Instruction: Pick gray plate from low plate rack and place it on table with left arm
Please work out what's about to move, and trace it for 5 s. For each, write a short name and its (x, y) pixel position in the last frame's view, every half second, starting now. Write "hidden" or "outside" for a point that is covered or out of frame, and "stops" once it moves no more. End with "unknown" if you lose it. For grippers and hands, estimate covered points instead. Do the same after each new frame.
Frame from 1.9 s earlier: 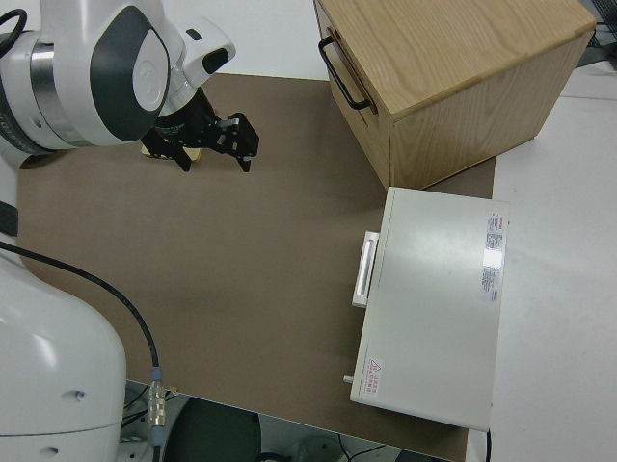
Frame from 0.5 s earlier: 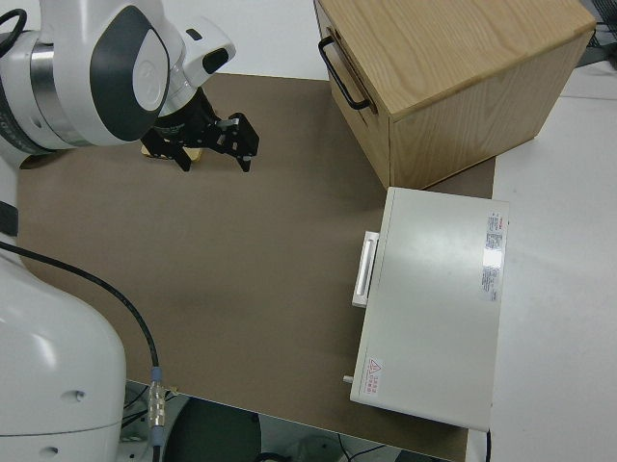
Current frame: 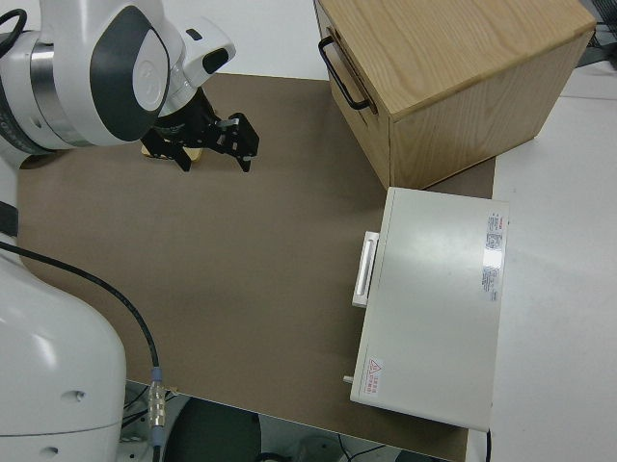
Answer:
gray plate: hidden hidden hidden hidden (14, 234) (19, 240) (24, 248) (30, 255) (34, 257) (38, 259) (41, 260)

